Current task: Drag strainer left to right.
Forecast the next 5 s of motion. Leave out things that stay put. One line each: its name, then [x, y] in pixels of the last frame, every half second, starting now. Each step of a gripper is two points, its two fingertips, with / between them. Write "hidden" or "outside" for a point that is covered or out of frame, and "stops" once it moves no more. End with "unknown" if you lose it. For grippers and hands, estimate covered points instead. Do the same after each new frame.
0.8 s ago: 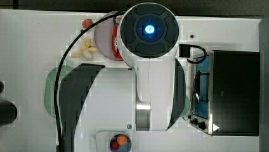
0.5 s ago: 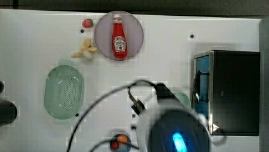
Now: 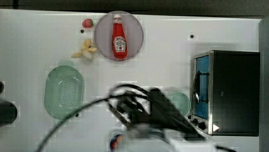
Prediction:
green oval strainer: [64, 92] [64, 92] [64, 92] [64, 92] [64, 92] [65, 92] [70, 91] [87, 89] [111, 87] [127, 87] [144, 89]
gripper: [156, 125]/[131, 99] [89, 107]/[71, 87] [61, 114]/[51, 95] [56, 103]/[53, 84] [75, 104]/[75, 87] [80, 99]/[80, 82] [83, 98]/[84, 81] [100, 96]/[101, 79] [122, 95]/[123, 78] [136, 95]/[138, 78] [153, 98]/[155, 82]

